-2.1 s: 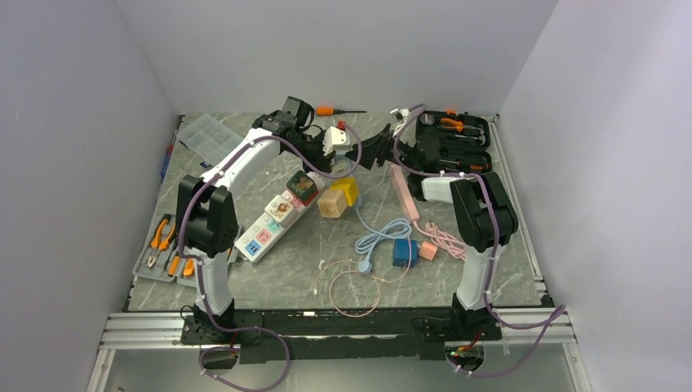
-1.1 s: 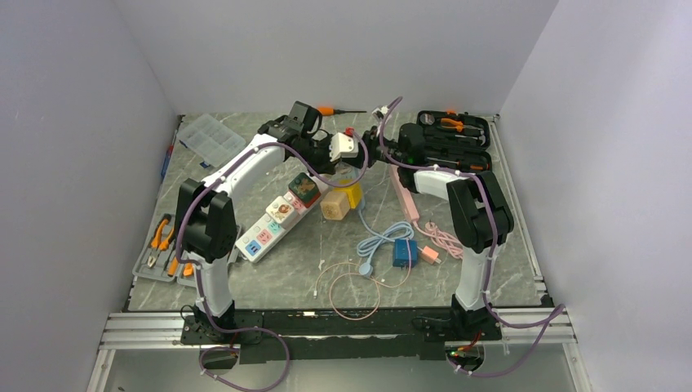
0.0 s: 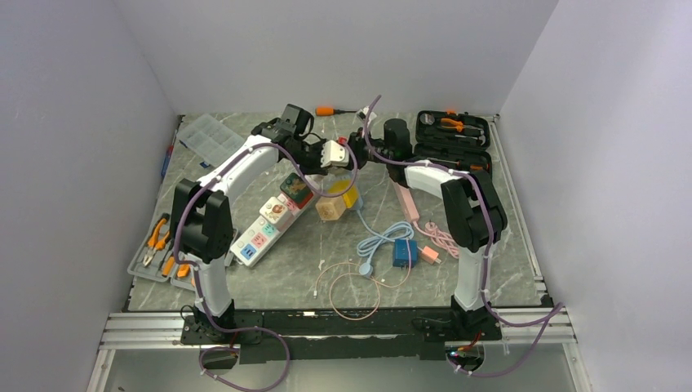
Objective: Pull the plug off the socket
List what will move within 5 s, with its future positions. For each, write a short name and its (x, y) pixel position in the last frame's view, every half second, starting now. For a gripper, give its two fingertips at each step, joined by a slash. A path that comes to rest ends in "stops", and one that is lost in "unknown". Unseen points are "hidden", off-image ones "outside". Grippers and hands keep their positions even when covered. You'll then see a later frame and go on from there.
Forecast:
tan cube plug adapter: (331, 207) (340, 203) (349, 200) (349, 206) (348, 212) (349, 215) stops
yellow cube socket: (345, 195) (356, 193) (368, 191) (368, 195) (366, 199) (366, 203) stops
white power strip with cube adapters: (275, 223) (283, 222) (291, 220) (293, 220) (291, 222) (288, 224) (287, 225) stops
light blue power strip: (353, 184) (365, 186) (378, 187) (377, 189) (375, 192) (374, 195) stops
coiled light blue cable: (383, 239) (393, 245) (403, 251) (404, 252) stops
dark blue cube adapter: (405, 252) (408, 261) (411, 269) stops
small pink charger: (429, 254) (440, 264) (451, 274) (454, 276) stops
robot's left gripper: (329, 173)/(328, 175) (328, 173)/(328, 175) (342, 191)/(342, 191) (339, 156)/(340, 181) (354, 160)/(353, 186) (350, 174)/(351, 197) (348, 186)/(350, 197) (352, 193)/(352, 194) stops
robot's right gripper: (331, 161)/(335, 158) (332, 160)/(337, 157) (358, 159)/(366, 158) (353, 161)/(359, 159) (347, 161)/(352, 159) (348, 165)/(353, 163) (349, 165)/(354, 162) (349, 165)/(353, 163) (348, 164)/(354, 160) (352, 175)/(363, 168) (358, 185)/(369, 176)

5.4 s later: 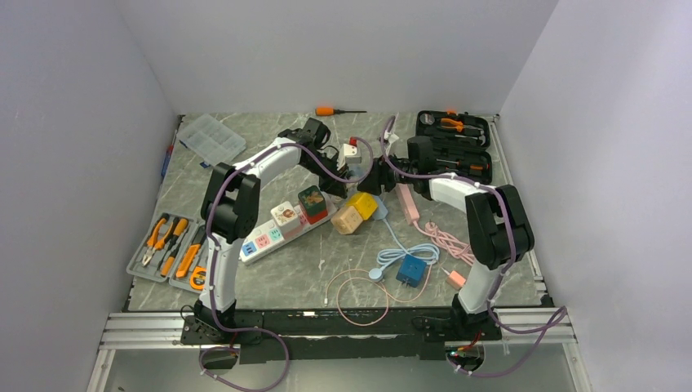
tan cube plug adapter: (347, 220) (345, 219) (342, 219) (345, 211) (352, 207) (351, 211) (346, 214) (338, 211) (326, 208) (325, 205) hidden
yellow cube socket: (363, 206) (360, 206) (356, 206) (362, 200) (371, 197) (369, 202) (366, 205) (359, 203) (350, 201) (350, 200) hidden
light blue power strip: (370, 196) (367, 197) (363, 198) (371, 194) (380, 189) (377, 192) (373, 196) (369, 195) (365, 195) (368, 193) (367, 180)
robot's left gripper: (347, 193)/(347, 196) (346, 194)/(346, 197) (341, 194)/(341, 197) (345, 201)/(344, 204) (334, 188)/(334, 191) (325, 178)/(326, 183) (323, 159)/(329, 180) (339, 141)/(344, 173) (340, 180)/(346, 211) (358, 179)/(358, 214) (350, 183)/(356, 216)
robot's right gripper: (357, 188)/(365, 182) (354, 187)/(359, 183) (352, 187)/(356, 183) (369, 177)/(375, 174) (368, 177)/(374, 175) (366, 182)/(372, 180) (365, 185)/(370, 183) (358, 181)/(363, 179) (352, 177)/(358, 175) (354, 175)/(360, 173) (356, 172)/(363, 170)

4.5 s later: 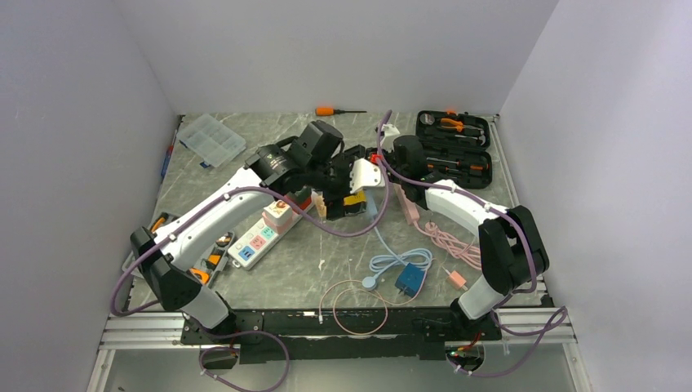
tan cube plug adapter: (325, 205) hidden hidden hidden hidden hidden hidden hidden hidden hidden (318, 231)
light blue power strip: (368, 193) (367, 180) (365, 177) (365, 177) (364, 182) hidden hidden hidden (382, 196) (370, 190) (370, 189)
robot's left gripper: (358, 178)/(358, 214) (350, 183)/(356, 216) (351, 181)/(359, 212) (350, 183)/(355, 203) (349, 187)/(353, 207) (354, 188)/(357, 209) (353, 188)/(356, 209) (349, 188)/(351, 209) (338, 187)/(341, 210) (335, 209)/(338, 230) (334, 228)/(341, 246)
robot's right gripper: (354, 175)/(360, 173) (356, 172)/(363, 170) (356, 170)/(363, 168) (357, 170)/(364, 168) (350, 161)/(366, 158) (343, 170)/(354, 168) (347, 170)/(353, 169) (357, 168)/(364, 166) (363, 172)/(370, 171) (351, 171)/(373, 170) (378, 175)/(404, 175)

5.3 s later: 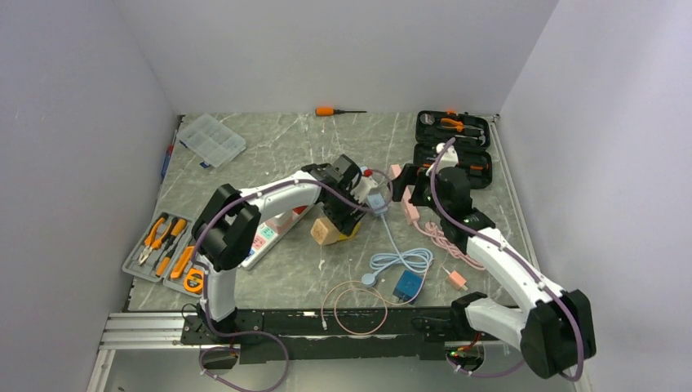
coiled light blue cable: (400, 261) (400, 261) (400, 261) (400, 261) (403, 262) (407, 257) (410, 250) stops
robot's left gripper: (339, 222)/(350, 235) (332, 180)/(349, 201) (264, 165)/(280, 199) (227, 175)/(243, 211) (223, 172)/(238, 209) (223, 172)/(238, 210) (225, 171)/(240, 209) (234, 179)/(248, 217) (252, 173)/(267, 211) (261, 176)/(274, 214) (269, 189)/(277, 228)
robot's right gripper: (389, 183)/(416, 185) (377, 215)/(405, 211) (366, 239)/(389, 231) (381, 257)/(384, 256) (366, 279)/(366, 279) (393, 265)/(394, 265) (386, 226)/(396, 227) (338, 197)/(365, 192) (344, 185)/(371, 186) (354, 192)/(355, 192) (342, 193)/(342, 193)

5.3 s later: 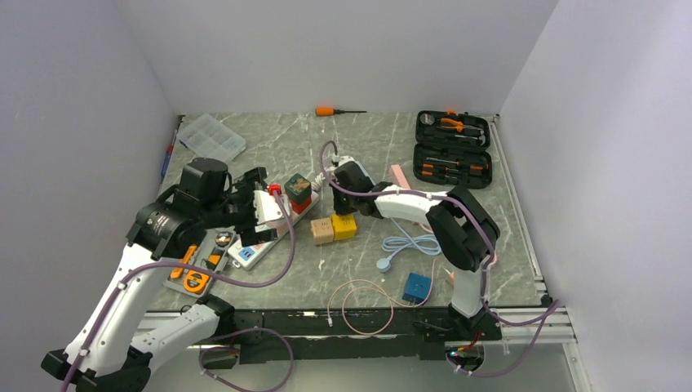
yellow cube socket: (344, 226) (341, 236) (341, 238) hidden hidden hidden (343, 232) (346, 239) stops
robot's left gripper: (270, 189)/(277, 228) (269, 190)/(275, 230) (265, 195)/(268, 235) (264, 194)/(268, 234) (269, 197)/(271, 238) (280, 209)/(280, 247) (314, 225)/(303, 257) (333, 217)/(322, 243) (333, 230)/(319, 252) (335, 225)/(323, 246) (334, 228)/(325, 241)
robot's right gripper: (336, 207)/(336, 207) (342, 217)/(359, 212) (331, 242)/(353, 226) (322, 251)/(342, 230) (327, 247)/(340, 233) (329, 250)/(341, 236) (332, 238)/(344, 226) (337, 256)/(345, 243) (336, 256)/(343, 243) (329, 251)/(335, 238) (329, 253)/(335, 240)

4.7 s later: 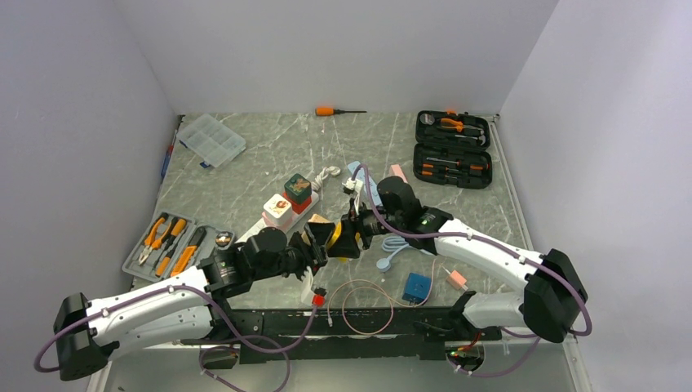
tan cube plug adapter: (321, 228) (326, 230) (331, 232) (335, 232) (328, 230) (303, 223) hidden hidden hidden hidden hidden
yellow cube socket: (341, 236) (345, 240) (349, 243) (352, 244) (359, 246) (366, 245) (373, 236) (378, 225) (380, 222) stops
robot's left gripper: (334, 228)/(325, 241) (337, 228)/(328, 241) (344, 231)/(336, 243) (345, 231)/(336, 243) (331, 221)/(323, 233) (305, 219)/(294, 232) (311, 224)/(301, 239) (324, 235)/(312, 252) (355, 245)/(346, 264) (381, 248)/(374, 267) (392, 247)/(382, 277)
robot's right gripper: (328, 253)/(334, 240) (332, 254)/(339, 240) (341, 256)/(350, 241) (343, 258)/(353, 243) (359, 269)/(370, 256) (366, 263)/(382, 255) (359, 232)/(377, 227) (373, 218)/(401, 217) (392, 178)/(425, 183) (412, 194)/(444, 202) (413, 194)/(446, 202)

